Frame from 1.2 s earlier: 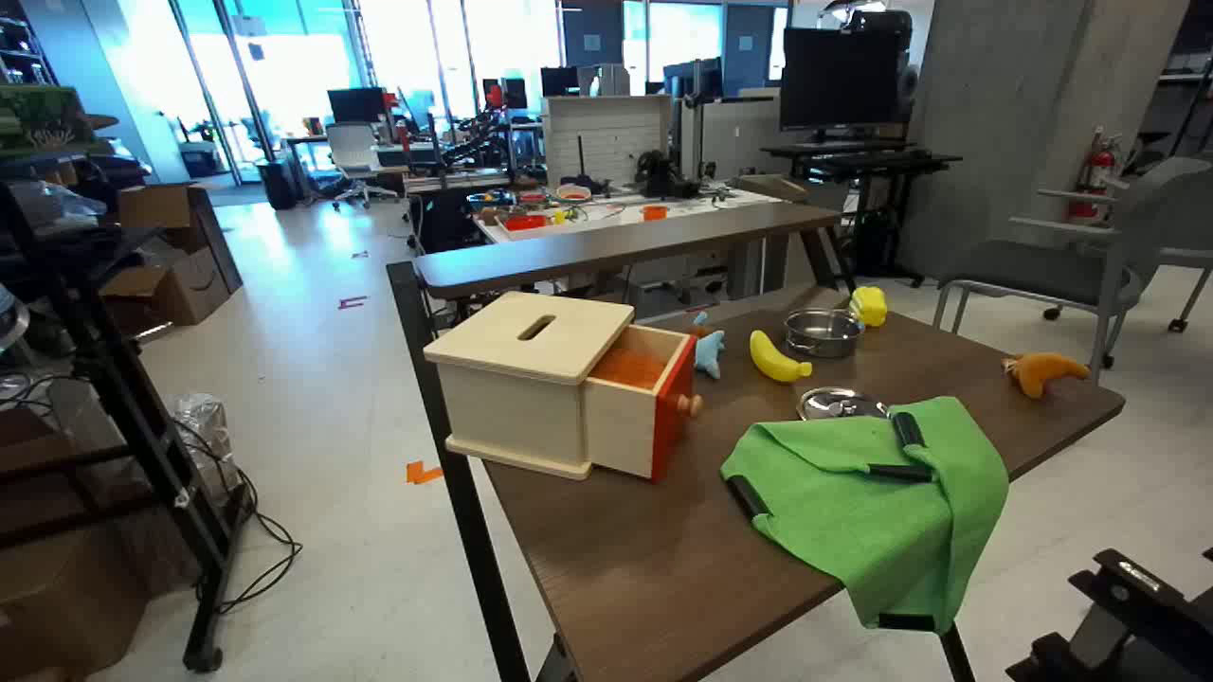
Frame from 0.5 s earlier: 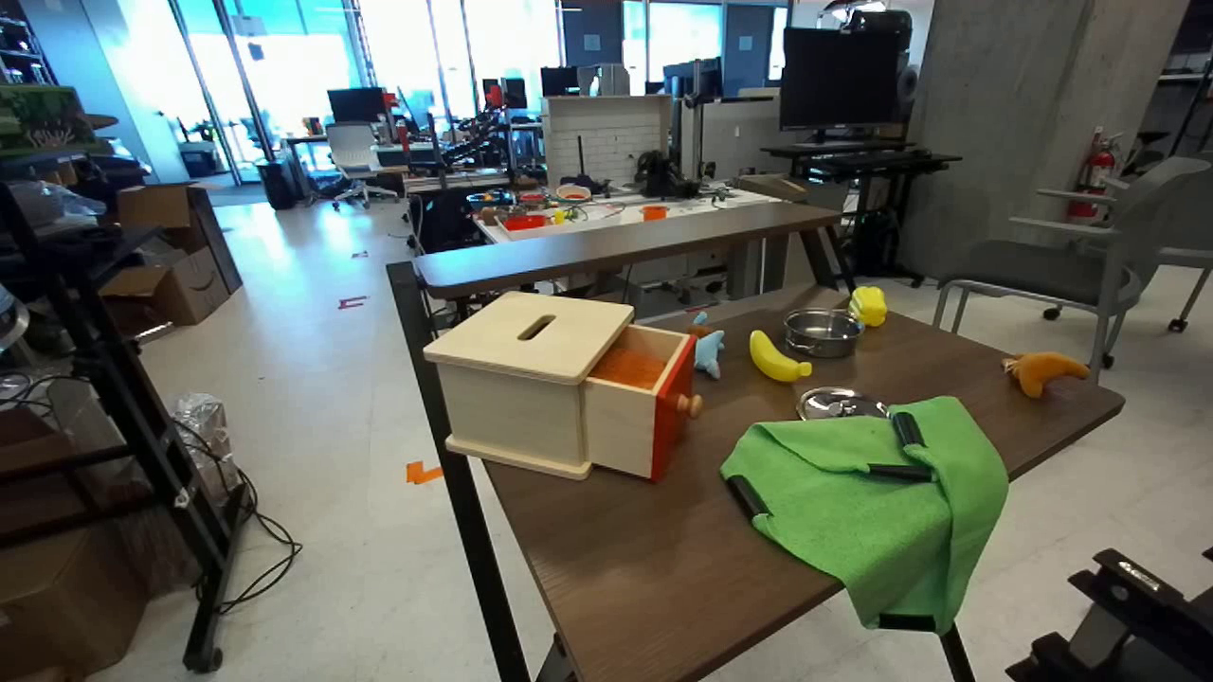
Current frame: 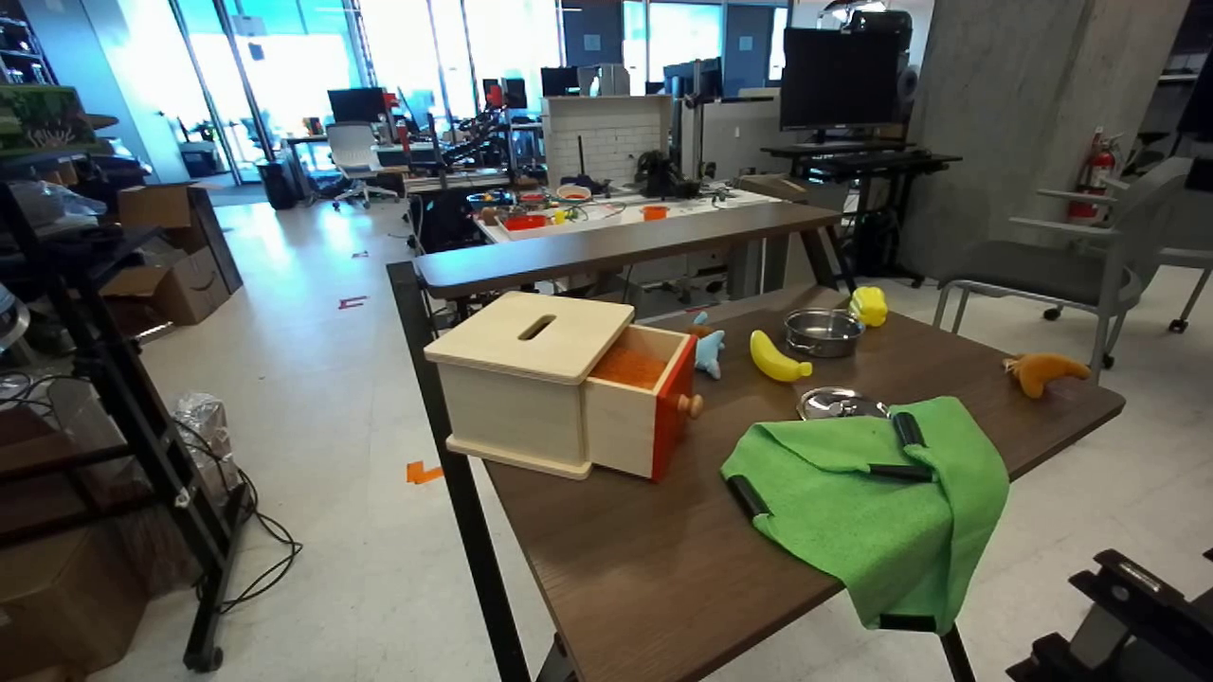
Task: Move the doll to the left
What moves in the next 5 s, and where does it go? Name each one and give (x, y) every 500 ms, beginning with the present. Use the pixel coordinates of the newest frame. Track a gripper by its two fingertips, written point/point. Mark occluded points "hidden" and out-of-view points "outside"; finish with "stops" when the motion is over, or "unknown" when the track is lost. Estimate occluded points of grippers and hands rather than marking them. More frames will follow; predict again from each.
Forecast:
brown plush doll: (1044, 373) (1044, 373) (1044, 373) (1035, 347) (1022, 311) (919, 255) (823, 288) (762, 362) (735, 415) (716, 463) (709, 529)
gripper: outside/(1209, 189) (1161, 280)/(1087, 299) (1097, 345)/(1031, 363) (1067, 374)/(1036, 385) (1036, 331)/(1026, 336) (938, 267)/(931, 271) (841, 307)/(837, 314) (777, 386)/(775, 396) (749, 433)/(748, 444) (737, 473)/(736, 486) (733, 523)/(733, 566)

